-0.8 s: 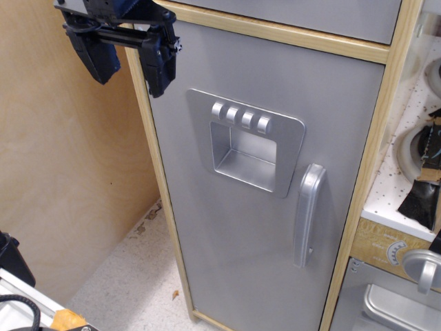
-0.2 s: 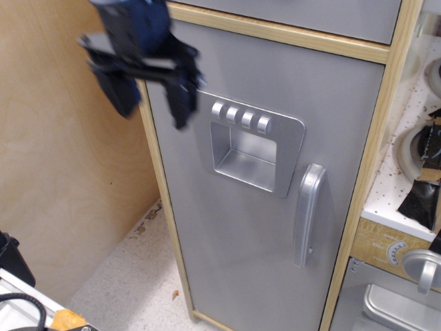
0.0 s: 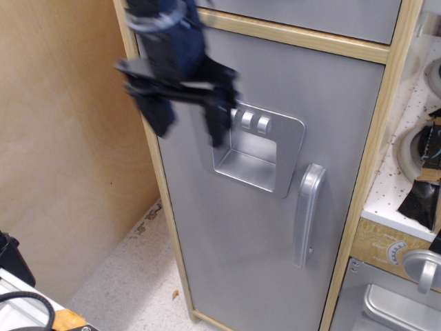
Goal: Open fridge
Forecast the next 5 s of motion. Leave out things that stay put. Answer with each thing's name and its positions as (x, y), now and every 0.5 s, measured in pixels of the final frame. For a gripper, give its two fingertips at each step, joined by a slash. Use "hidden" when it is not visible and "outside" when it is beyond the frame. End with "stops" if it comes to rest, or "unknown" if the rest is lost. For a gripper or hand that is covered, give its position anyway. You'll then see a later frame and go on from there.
silver fridge door: (254, 175) (254, 175) (254, 175) (248, 180) (243, 185) (233, 192) (221, 197) (225, 195) (226, 195) (227, 195) (214, 197)
black robot gripper: (161, 136)/(217, 147) (251, 185)/(308, 197) (271, 197)/(323, 211) (264, 212)/(307, 224) (257, 227)/(291, 237) (240, 246)/(267, 255) (209, 301)/(268, 317) (265, 313)/(326, 329) (362, 302)/(408, 318) (381, 248)/(437, 274) (325, 222)/(383, 251)

